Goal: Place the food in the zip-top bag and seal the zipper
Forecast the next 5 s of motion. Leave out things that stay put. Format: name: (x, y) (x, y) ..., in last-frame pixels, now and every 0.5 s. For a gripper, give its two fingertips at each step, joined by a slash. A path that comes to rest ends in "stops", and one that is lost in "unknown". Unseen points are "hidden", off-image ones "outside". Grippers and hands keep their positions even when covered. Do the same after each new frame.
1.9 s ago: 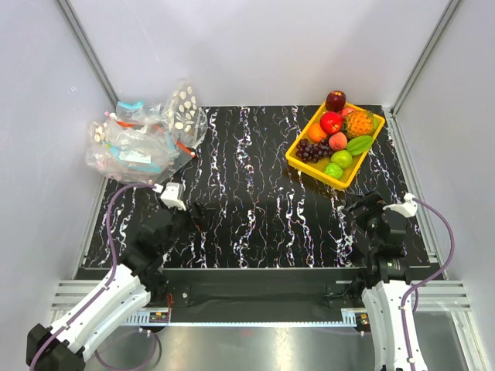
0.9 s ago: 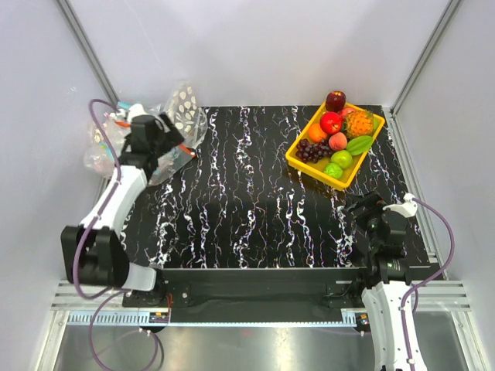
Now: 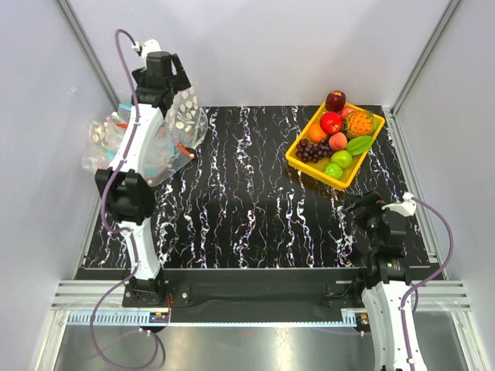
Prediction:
clear polka-dot zip-top bag: (186, 116) (189, 118) (201, 110) (243, 160) (234, 196) (234, 196) (234, 196) (234, 196) (234, 196) (238, 193) (241, 190)
robot's left gripper: (155, 90)/(180, 80) (171, 110)/(175, 109) (188, 98)/(188, 98) (225, 157)/(228, 156) (192, 164)/(217, 158) (223, 178)/(247, 184) (247, 194)/(261, 202) (253, 200)/(265, 209) (256, 206)/(256, 206) (255, 190)/(255, 190) (257, 189)/(257, 189)
robot's right gripper: (346, 195)/(363, 208) (346, 195)/(363, 208) (346, 195)/(363, 208) (346, 195)/(362, 209) (345, 195)/(361, 209) (344, 195)/(361, 209) (344, 195)/(361, 209) (343, 197)/(360, 210) (339, 197)/(356, 209) (340, 168)/(354, 179) (326, 165)/(344, 176)

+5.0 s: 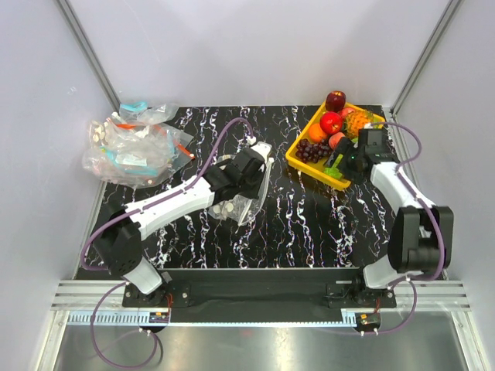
clear polka-dot zip-top bag: (241, 190) (241, 190) (242, 189) (248, 188) (252, 189) (255, 188) (260, 192) (265, 188) (270, 186) (267, 173) (250, 178)
bumpy round green fruit: (333, 172) (334, 171) (336, 166) (316, 169) (288, 181) (279, 188) (280, 193) (279, 198) (271, 198) (274, 192) (243, 200)
robot's left gripper: (257, 189)/(257, 189) (257, 189)/(257, 189) (257, 188)/(257, 188) (263, 182)/(263, 182) (270, 183)/(270, 183) (273, 181)/(273, 181) (278, 184)/(278, 184) (279, 181)/(279, 181) (276, 177)/(276, 177) (258, 169)/(258, 169) (225, 163)/(225, 163)
robot's right gripper: (326, 165)/(344, 176) (328, 168)/(346, 177) (331, 165)/(345, 171) (318, 157)/(331, 163) (282, 178)/(293, 179) (277, 188)/(288, 189) (277, 189)/(288, 191) (281, 191)/(295, 191) (290, 190)/(302, 192) (287, 175)/(287, 175) (274, 178)/(279, 178)

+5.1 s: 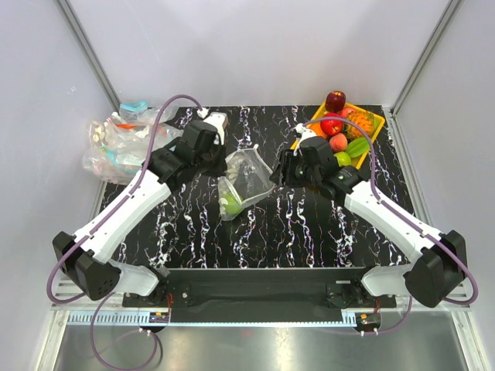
clear polka-dot zip-top bag: (244, 182) (241, 183) (241, 180) (241, 179) (241, 179) (241, 179) (242, 180) (243, 180) (241, 182) (236, 187) (237, 189)
bumpy round green fruit: (231, 203) (234, 203) (232, 202) (233, 202) (232, 202) (232, 202) (232, 202) (233, 202) (230, 203) (220, 206) (219, 207)
bright red apple: (332, 124) (332, 124) (332, 124) (332, 124) (331, 125) (330, 128) (311, 141) (290, 156) (265, 170) (249, 178) (234, 190)
robot's left gripper: (226, 167)/(226, 167) (228, 171)/(228, 171) (230, 169)/(230, 169) (233, 167)/(233, 167) (234, 168)/(234, 168) (235, 169)/(235, 169) (238, 170)/(238, 170) (238, 170)/(238, 170) (238, 170)/(238, 170) (235, 173)/(235, 173) (235, 172)/(235, 172)
robot's right gripper: (271, 178)/(282, 178) (277, 174)/(298, 174) (309, 139)/(333, 146) (321, 123)/(344, 132) (321, 115)/(343, 121) (322, 124)/(342, 129) (324, 127)/(345, 132) (278, 161)/(297, 157) (254, 173)/(272, 167) (245, 175)/(265, 170) (248, 172)/(266, 168)

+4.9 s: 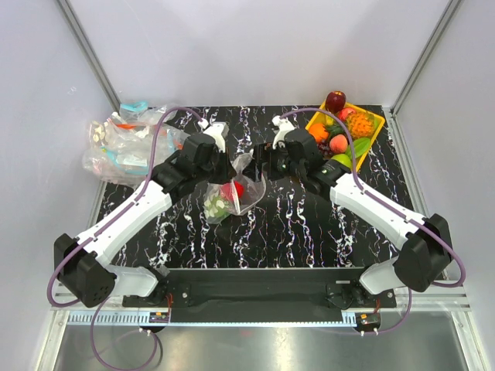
bumpy round green fruit: (217, 207) (227, 206) (238, 201) (239, 201) (239, 202) (239, 203) (241, 204) (243, 206) (243, 206) (239, 206) (236, 206)
bright red apple: (232, 190) (240, 188) (245, 186) (246, 187) (246, 187) (246, 187) (248, 187) (249, 187) (252, 189) (249, 192) (248, 194)
robot's left gripper: (235, 172)/(235, 172) (234, 171)/(234, 171) (217, 159)/(236, 162) (222, 159)/(237, 162) (222, 166)/(228, 168) (223, 168)/(224, 169) (219, 169)/(228, 171) (225, 171)/(225, 171) (227, 165)/(227, 165) (233, 168)/(233, 168) (234, 169)/(234, 169)
robot's right gripper: (244, 172)/(263, 168) (259, 175)/(264, 174) (258, 173)/(258, 173) (254, 174)/(254, 174) (256, 173)/(256, 173) (256, 173)/(256, 173) (257, 172)/(257, 172) (253, 171)/(262, 170) (269, 154)/(289, 153) (331, 139)/(351, 148) (330, 154)/(352, 164)

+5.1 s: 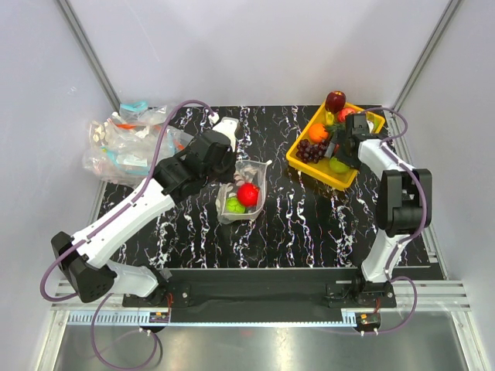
bumpy round green fruit: (235, 206) (232, 204) (233, 205) (232, 206) (233, 205) (233, 205) (231, 205) (227, 204) stops
green pear: (340, 164) (340, 160) (323, 159) (277, 166) (257, 182) (252, 185) (245, 192) (239, 202) (237, 206) stops
pink peach: (338, 144) (337, 142) (336, 140) hidden (350, 157) (350, 157) (350, 157) (350, 157) hidden hidden hidden
robot's right gripper: (331, 158)/(351, 167) (335, 158)/(351, 164) (329, 145)/(345, 153) (275, 168)/(291, 164) (252, 190)/(266, 182) (250, 190)/(266, 186) (240, 188)/(261, 185) (295, 151)/(312, 153) (331, 157)/(353, 164) (327, 162)/(346, 170) (335, 161)/(342, 164)

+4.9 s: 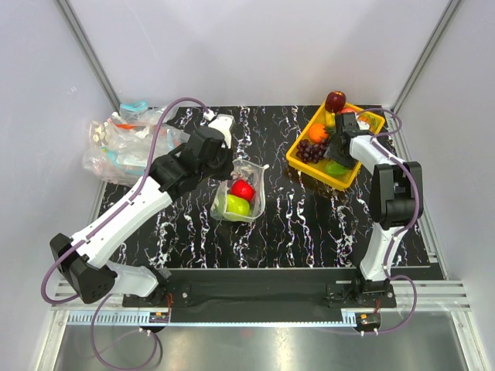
green starfruit: (338, 168) (334, 167) (333, 166) (333, 167) (335, 162) (309, 153) (277, 172) (257, 189) (251, 187) (252, 186) (247, 194)
robot's right gripper: (331, 160)/(345, 167) (339, 161)/(339, 161) (328, 158)/(347, 166) (322, 164)/(340, 173) (326, 164)/(340, 170) (318, 142)/(333, 147) (268, 180)/(281, 176) (248, 198)/(259, 195) (241, 193)/(252, 191) (238, 188)/(256, 188) (246, 180)/(264, 180)

